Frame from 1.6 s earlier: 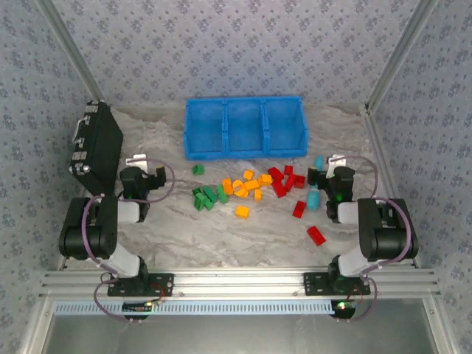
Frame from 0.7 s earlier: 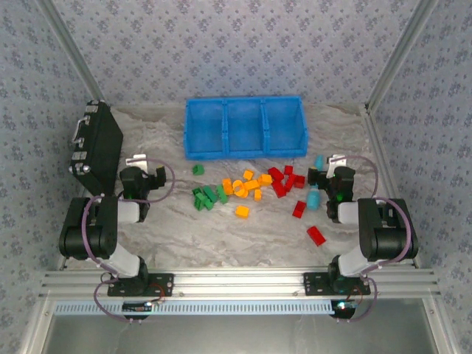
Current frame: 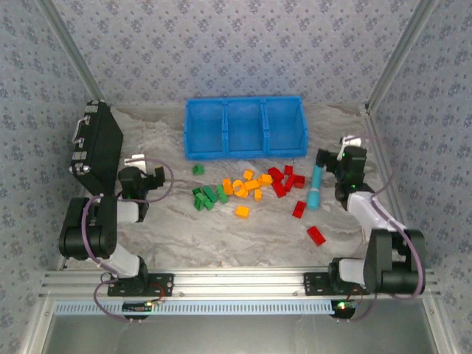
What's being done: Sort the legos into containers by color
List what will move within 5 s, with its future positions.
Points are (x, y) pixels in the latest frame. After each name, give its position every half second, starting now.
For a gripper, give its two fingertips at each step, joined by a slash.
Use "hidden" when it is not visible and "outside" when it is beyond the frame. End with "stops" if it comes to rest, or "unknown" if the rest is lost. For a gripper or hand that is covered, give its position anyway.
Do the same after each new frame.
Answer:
red lego brick: (316, 235) (316, 235) (316, 235) (316, 235) (316, 235) (316, 235) hidden hidden hidden hidden (288, 139)
robot's left gripper: (132, 170)/(157, 168) (145, 137)/(172, 137) (175, 143)/(201, 148) (171, 146)/(198, 151) (171, 146)/(198, 151) (170, 146)/(197, 152) (168, 147)/(195, 152) (166, 146)/(194, 152) (165, 146)/(193, 151) (151, 139)/(181, 147) (130, 106)/(166, 121)
robot's right gripper: (324, 151)/(351, 156) (300, 192)/(324, 201) (306, 227)/(328, 241) (309, 233)/(332, 242) (308, 232)/(324, 237) (308, 233)/(322, 236) (309, 233)/(320, 235) (307, 223)/(317, 225) (295, 179)/(304, 180) (276, 125)/(284, 125) (272, 118)/(282, 118)

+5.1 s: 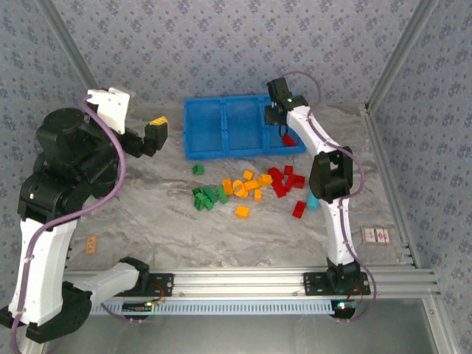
red lego brick: (299, 181) (299, 181) (299, 181) (299, 181) (299, 178) (299, 162) hidden (272, 132) stops
robot's left gripper: (127, 104)/(164, 118) (139, 110)/(173, 125) (145, 111)/(178, 126) (146, 112)/(178, 128) (146, 112)/(179, 128) (149, 113)/(180, 129) (144, 112)/(176, 129) (150, 113)/(181, 130) (154, 113)/(184, 132) (157, 115)/(187, 133) (158, 115)/(188, 133)
robot's right gripper: (271, 118)/(282, 118) (282, 141)/(303, 140) (298, 184)/(317, 186) (296, 179)/(312, 182) (297, 178)/(305, 179) (296, 156)/(304, 157) (284, 128)/(292, 129) (280, 131)/(289, 131) (287, 160)/(298, 162) (286, 174)/(296, 176) (287, 180)/(295, 182)

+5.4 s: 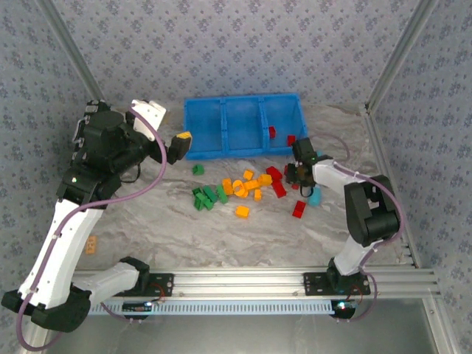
red lego brick: (295, 181) (290, 144) (281, 134) stops
small red lego brick: (288, 170) (288, 170) (288, 170) (288, 170) (288, 170) (288, 170) (289, 171) (289, 132) (285, 127) (282, 131) (282, 132)
robot's left gripper: (157, 115)/(187, 133) (151, 117)/(182, 136) (156, 117)/(185, 137) (160, 119)/(188, 140) (160, 121)/(189, 140) (160, 123)/(188, 141) (164, 124)/(191, 142) (167, 125)/(193, 143) (164, 128)/(190, 143) stops
robot's right gripper: (292, 178)/(298, 179) (288, 129)/(294, 130) (276, 125)/(284, 127) (280, 141)/(289, 142) (288, 162)/(300, 165) (284, 165)/(297, 168) (286, 165)/(294, 166) (286, 128)/(294, 130) (279, 123)/(286, 124) (277, 128)/(288, 129) (287, 140)/(302, 141)

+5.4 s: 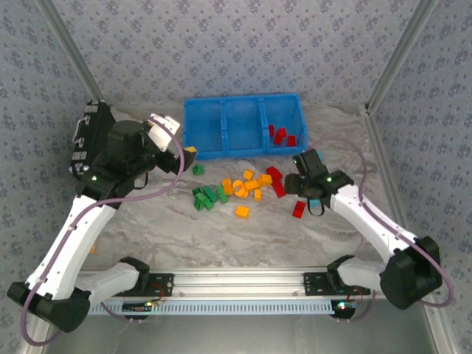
red lego brick: (299, 209) hidden hidden hidden hidden hidden hidden (273, 120) stops
teal toy microphone: (316, 180) (317, 180) (317, 179) (317, 178) (314, 175) (307, 170) stops
robot's left gripper: (165, 130)/(192, 148) (164, 133)/(191, 151) (163, 134)/(190, 152) (163, 134)/(190, 151) (157, 133)/(184, 149) (149, 133)/(176, 145) (149, 135)/(176, 146) (149, 133)/(176, 144) stops
robot's right gripper: (291, 184)/(307, 187) (296, 214)/(312, 221) (295, 208)/(309, 215) (299, 211)/(307, 214) (292, 187)/(297, 188) (279, 133)/(284, 134) (278, 130)/(286, 131) (287, 136)/(297, 137) (276, 175)/(290, 173) (269, 184)/(282, 180) (271, 187)/(284, 182)

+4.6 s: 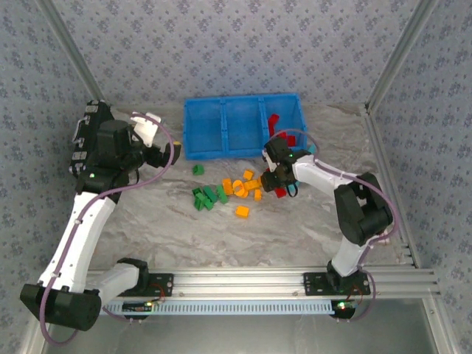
red lego brick: (279, 189) (279, 189) (277, 189) (288, 190) (290, 143) (288, 136) (287, 135) hidden hidden hidden (285, 133)
robot's right gripper: (268, 185)/(281, 180) (272, 189)/(285, 183) (274, 190)/(281, 187) (285, 193)/(292, 191) (287, 137)/(295, 136) (281, 131)/(291, 130) (281, 140)/(292, 138) (278, 168)/(289, 165) (272, 171)/(287, 169) (268, 172)/(282, 170) (268, 171)/(284, 169)

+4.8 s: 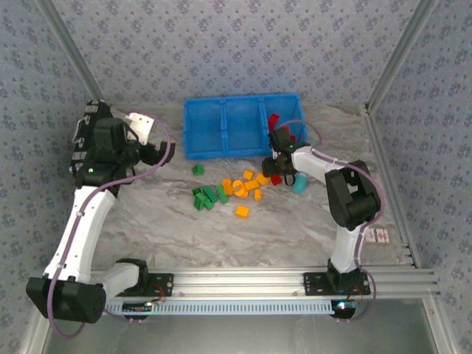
red lego brick: (274, 176) (275, 177) (276, 178) (277, 178) (282, 173) hidden (286, 128) hidden (290, 123) stops
teal toy microphone: (305, 169) (306, 169) (307, 170) (310, 171) (317, 173) (322, 174) stops
robot's right gripper: (268, 171)/(284, 169) (267, 170)/(283, 168) (271, 174)/(284, 173) (274, 181)/(288, 179) (279, 182)/(287, 180) (292, 141)/(300, 141) (280, 121)/(289, 120) (280, 128)/(293, 126) (265, 158)/(282, 156) (257, 174)/(278, 172) (258, 182)/(274, 181)

